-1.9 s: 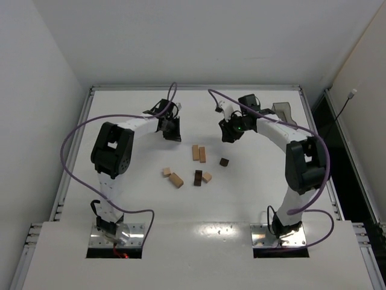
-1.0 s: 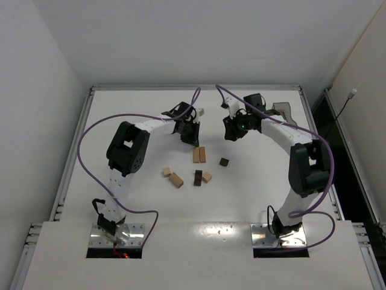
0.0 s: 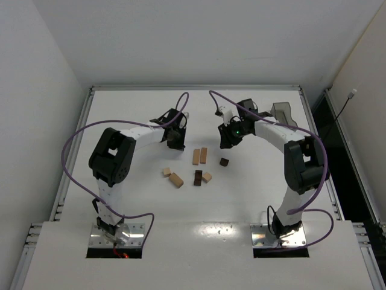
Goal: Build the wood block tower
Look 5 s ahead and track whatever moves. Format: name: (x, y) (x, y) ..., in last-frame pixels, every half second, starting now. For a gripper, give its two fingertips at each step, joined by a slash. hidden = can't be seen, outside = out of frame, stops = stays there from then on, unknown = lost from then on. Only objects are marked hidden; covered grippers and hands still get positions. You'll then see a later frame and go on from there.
robot's left gripper: (184, 150)/(184, 150) (188, 157)/(188, 157) (191, 157)/(191, 157) (192, 157)/(192, 157) (193, 157)/(193, 157) (194, 158)/(194, 158) (194, 157)/(194, 157) (194, 156)/(194, 156) (194, 156)/(194, 156) (194, 155)/(194, 155) (183, 156)/(183, 156)
robot's right gripper: (220, 147)/(222, 146) (218, 158)/(218, 158) (217, 158)/(217, 158) (211, 156)/(211, 156) (207, 157)/(207, 157) (206, 157)/(206, 157) (205, 157)/(205, 157) (205, 157)/(205, 157) (206, 157)/(206, 157) (206, 157)/(206, 157) (218, 156)/(218, 156)

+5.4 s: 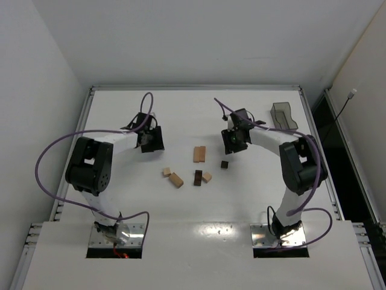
small light wood cube: (207, 177) (207, 177) (207, 177) hidden hidden hidden hidden (202, 153) (201, 153) stops
robot's left gripper: (156, 150)/(164, 149) (147, 133)/(164, 133) (140, 133)/(157, 132) (139, 135)/(156, 133) (140, 136)/(156, 134) (138, 137)/(156, 134) (130, 138)/(148, 133) (121, 139)/(140, 130) (123, 139)/(141, 131) stops
robot's right gripper: (226, 153)/(231, 152) (223, 150)/(230, 137) (216, 175)/(218, 164) (206, 177)/(212, 168) (204, 180)/(210, 172) (207, 180)/(209, 176) (199, 152)/(203, 151) (199, 154)/(203, 153) (199, 153)/(204, 152) (197, 151)/(201, 151) (196, 151)/(201, 151)

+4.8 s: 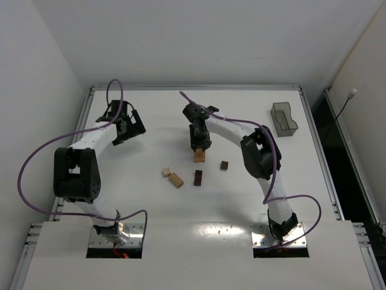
robot's left gripper: (124, 141)/(142, 133) (125, 141)/(143, 133) (126, 141)/(144, 133) (126, 142)/(144, 134) (102, 144)/(119, 133) (100, 145)/(115, 134) (100, 150)/(114, 137) (102, 149)/(115, 136) (103, 149)/(116, 136) (107, 141)/(124, 131) (110, 137)/(129, 129)
robot's right gripper: (196, 151)/(201, 151) (198, 151)/(202, 151) (194, 152)/(205, 151) (193, 150)/(207, 147) (194, 175)/(193, 158) (167, 180)/(162, 168) (163, 179)/(161, 168) (163, 176)/(162, 166) (166, 173)/(165, 169) (171, 160)/(173, 156) (202, 146)/(206, 146)

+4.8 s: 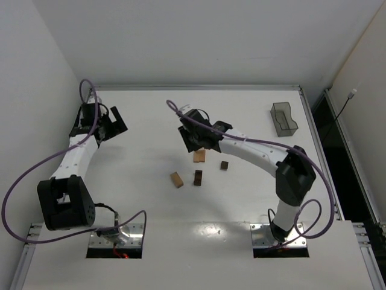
robot's right gripper: (188, 146)/(192, 144) (200, 152)/(205, 153) (199, 161)/(204, 162) (199, 157)/(203, 157) (199, 157)/(204, 157) (197, 155)/(201, 155) (196, 155)/(200, 155) (196, 154)/(201, 154) (195, 154)/(203, 154) (191, 158)/(204, 156) (195, 156)/(205, 145)

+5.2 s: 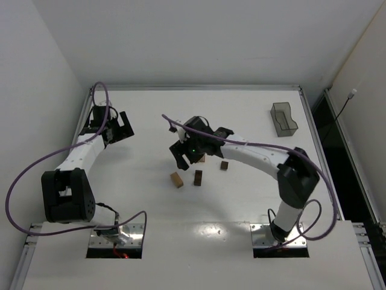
thick light wood block: (177, 180) (177, 180) (178, 180) (179, 178) hidden hidden (200, 149) stops
robot's left gripper: (113, 140)/(132, 133) (106, 143)/(125, 135) (108, 145)/(126, 137) (108, 145)/(126, 137) (109, 146)/(127, 137) stops
robot's right gripper: (179, 166)/(189, 157) (172, 178)/(184, 169) (175, 183)/(185, 176) (178, 177)/(182, 175) (181, 135)/(186, 134) (196, 142)/(201, 142) (197, 150)/(202, 151) (196, 151)/(201, 152) (197, 152)/(202, 152) (195, 152)/(204, 152) (192, 150)/(205, 148)

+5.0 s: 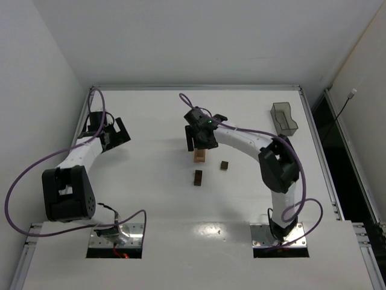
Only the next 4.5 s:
robot's left gripper: (111, 147)/(129, 139) (142, 147)/(158, 155) (180, 183)/(180, 193) (195, 185)/(195, 187) (200, 185)/(199, 191) (201, 177)/(201, 185) (201, 175)/(201, 183) (200, 178)/(200, 186) (200, 182)/(200, 183) (211, 177)/(211, 178)
robot's right gripper: (192, 150)/(205, 148) (228, 124)/(242, 115) (267, 136)/(286, 126) (278, 150)/(297, 142) (277, 150)/(297, 143) (276, 151)/(296, 143) stops

